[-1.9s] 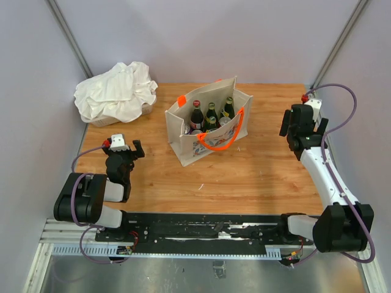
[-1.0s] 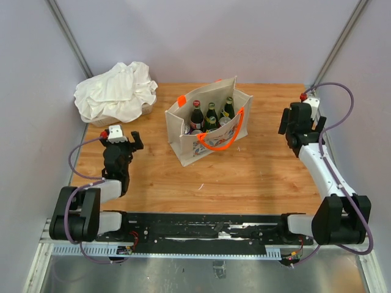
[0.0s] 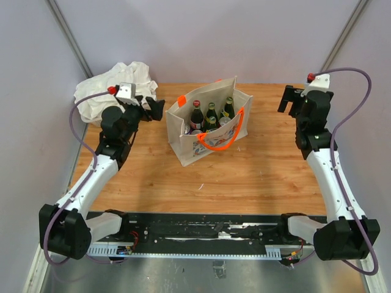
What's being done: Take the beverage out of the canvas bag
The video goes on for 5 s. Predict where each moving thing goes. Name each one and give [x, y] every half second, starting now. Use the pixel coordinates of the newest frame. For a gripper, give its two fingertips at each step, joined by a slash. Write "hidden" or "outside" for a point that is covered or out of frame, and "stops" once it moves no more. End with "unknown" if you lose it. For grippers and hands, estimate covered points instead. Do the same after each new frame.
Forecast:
robot's left gripper: [143, 96]/[164, 100] [154, 103]/[174, 106] [164, 115]/[183, 118] [171, 124]/[189, 128] [177, 132]/[192, 136] [183, 146]/[190, 148] [186, 156]/[187, 156] stops
robot's right gripper: [285, 98]/[310, 102] [249, 97]/[271, 92] [222, 107]/[231, 102] [206, 117]/[212, 114] [208, 135]/[211, 133] [211, 147]/[213, 146] [215, 155]/[216, 154] [215, 145]/[227, 139] [210, 125]/[225, 120] [208, 121]/[219, 117] [208, 119]/[214, 118]

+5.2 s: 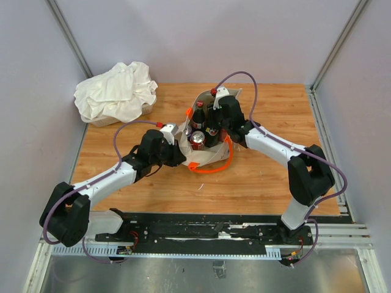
green glass bottle: [212, 132] [213, 127] [220, 104] [255, 97] [272, 109] [276, 126] [276, 131] stops
robot's right gripper: [209, 119]/[214, 118] [207, 121]/[212, 119] [209, 95]/[215, 92] [248, 68]/[256, 65] [284, 82]/[292, 82] [279, 113]/[285, 113] [279, 112]/[285, 113] [270, 113]/[291, 116] [258, 92]/[266, 91] [212, 105]/[217, 103] [211, 125]/[223, 120]

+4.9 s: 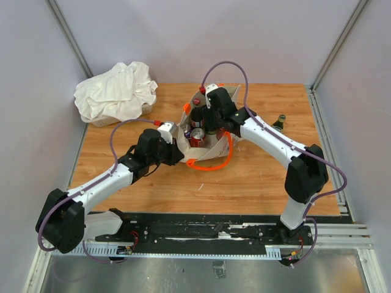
red soda can: [224, 130] [224, 130] [224, 130] [224, 130] [223, 129] [222, 125] hidden hidden hidden [257, 148] [257, 148]
robot's right gripper: [210, 123]/[220, 118] [215, 130]/[234, 123] [217, 133]/[237, 128] [218, 131]/[233, 128] [219, 131]/[231, 127] [218, 125]/[231, 120] [210, 114]/[223, 106] [245, 97]/[263, 91] [258, 131]/[274, 129] [255, 145]/[270, 145] [252, 147]/[266, 147]

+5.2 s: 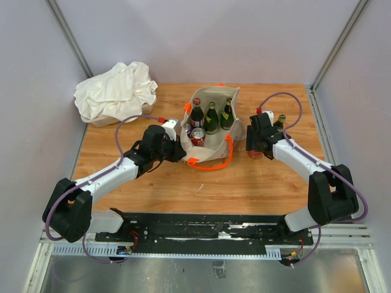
green glass bottle: [211, 119] [211, 119] [211, 119] [211, 119] [211, 119] [211, 119] [211, 119] [211, 119] [211, 119] [213, 118] [224, 107]
robot's right gripper: [252, 146]/[266, 147] [246, 141]/[268, 141] [236, 110]/[241, 109] [201, 110]/[222, 101] [201, 102]/[223, 94] [207, 102]/[215, 99] [207, 104]/[218, 100] [207, 105]/[217, 101] [207, 110]/[215, 107] [207, 109]/[213, 107] [214, 94]/[221, 91]

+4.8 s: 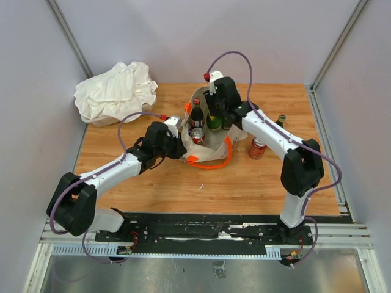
green glass bottle: [214, 116] [244, 90] [285, 128] [287, 150] [280, 155] [276, 152] stops
robot's right gripper: [210, 106]/[216, 104] [239, 75]/[248, 73] [287, 98]/[296, 98] [289, 134]/[297, 135] [279, 143]/[286, 144] [278, 140]/[285, 141] [273, 131]/[293, 136] [249, 92]/[262, 91] [209, 105]/[213, 103] [217, 111]/[228, 108] [222, 108]/[238, 105]

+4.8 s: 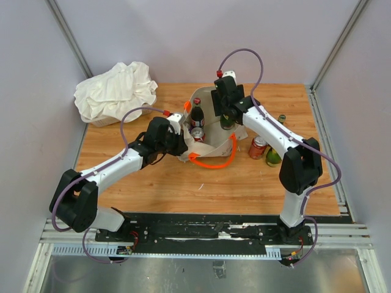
green glass bottle: [227, 114] [228, 114] [228, 114] [228, 112] [228, 115] [231, 98] [253, 119] [260, 145] [255, 161] stops
robot's right gripper: [221, 109]/[237, 106] [222, 102]/[237, 100] [224, 102]/[234, 101] [226, 101]/[231, 100] [223, 104]/[228, 102] [227, 83]/[233, 81] [255, 101]/[262, 99] [257, 130]/[264, 129] [252, 147]/[258, 146] [251, 149]/[259, 148] [247, 137]/[268, 136]

